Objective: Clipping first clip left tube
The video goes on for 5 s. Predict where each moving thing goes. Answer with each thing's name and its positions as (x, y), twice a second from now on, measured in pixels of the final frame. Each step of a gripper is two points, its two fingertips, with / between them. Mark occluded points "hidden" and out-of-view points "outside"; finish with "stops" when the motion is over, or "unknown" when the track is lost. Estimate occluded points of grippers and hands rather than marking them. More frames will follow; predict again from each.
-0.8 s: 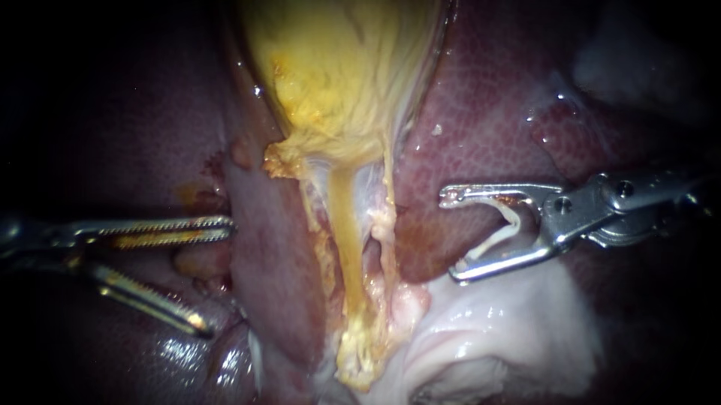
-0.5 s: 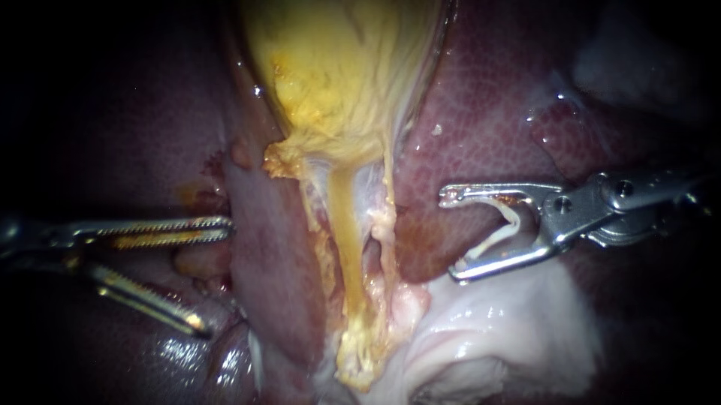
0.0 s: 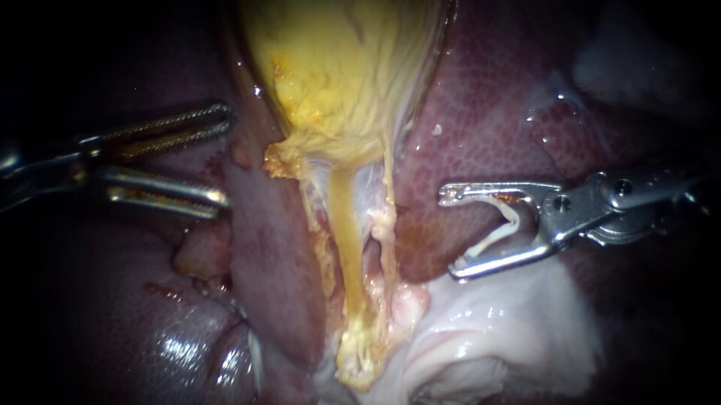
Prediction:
white surgical clip: (493, 227) (493, 227) (493, 227) (493, 227) (492, 226) (453, 242) (411, 258) (373, 273) (361, 292) (349, 309) (326, 315)
yellow gallbladder with duct: (341, 92) (343, 93) (345, 93) (347, 93) (333, 89) (326, 87) (324, 88) (324, 89) (324, 87) (326, 86) (335, 88)
left gripper: (230, 113)/(226, 206) (259, 125)/(261, 192) (288, 138)/(295, 179) (306, 155)/(315, 173) (263, 136)/(268, 152) (239, 130)/(243, 146) (235, 134)/(240, 150) (235, 138)/(240, 153) (236, 132)/(240, 147) (242, 122)/(245, 139) (263, 121)/(266, 137)
right gripper: (440, 195)/(452, 271) (440, 195)/(452, 271) (440, 195)/(452, 271) (440, 195)/(452, 271) (439, 195)/(450, 270) (405, 213)/(413, 286) (370, 232)/(373, 300) (339, 250)/(338, 314) (328, 270)/(328, 334) (316, 290)/(323, 350) (286, 303)/(301, 352)

